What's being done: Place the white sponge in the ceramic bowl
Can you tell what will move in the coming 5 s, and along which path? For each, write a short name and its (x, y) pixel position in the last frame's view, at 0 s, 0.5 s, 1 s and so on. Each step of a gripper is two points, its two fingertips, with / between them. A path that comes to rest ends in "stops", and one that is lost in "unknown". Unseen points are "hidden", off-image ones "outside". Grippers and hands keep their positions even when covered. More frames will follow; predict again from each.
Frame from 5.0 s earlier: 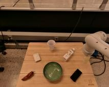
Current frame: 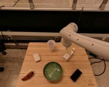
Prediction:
robot's right gripper: (68, 53)/(60, 44) (65, 52)/(58, 43) (62, 52)/(55, 43) (59, 52)/(52, 43) (56, 52)/(49, 44) (53, 53)/(46, 44) (50, 54)/(42, 46) (46, 54)/(38, 47) (44, 55)/(36, 48) (43, 56)/(35, 49) (42, 57)/(34, 49)

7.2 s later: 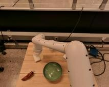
white sponge: (37, 57) (37, 57) (37, 58) (37, 58) (37, 58) (38, 57) (39, 56) (42, 57) (44, 58) (47, 59) (48, 60)
robot's right gripper: (41, 60)/(33, 54) (41, 59)/(32, 56) (42, 59)/(32, 57) (39, 60)/(35, 59) (38, 59)/(37, 58) (38, 58)/(38, 58) (39, 58)/(39, 58) (42, 58)/(41, 58) (44, 59)/(44, 59) (46, 60)/(46, 60) (48, 61)/(48, 61)

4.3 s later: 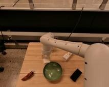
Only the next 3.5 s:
white sponge: (46, 59) (48, 60) (49, 60) (51, 61) (52, 61) (52, 62) (53, 62) (54, 62)
robot's right gripper: (46, 60)/(45, 60) (48, 61)/(47, 60) (49, 61)/(48, 61) (50, 61)/(50, 61) (51, 62)/(50, 61) (52, 62)/(51, 62) (52, 63)/(52, 62) (53, 63)/(52, 63)

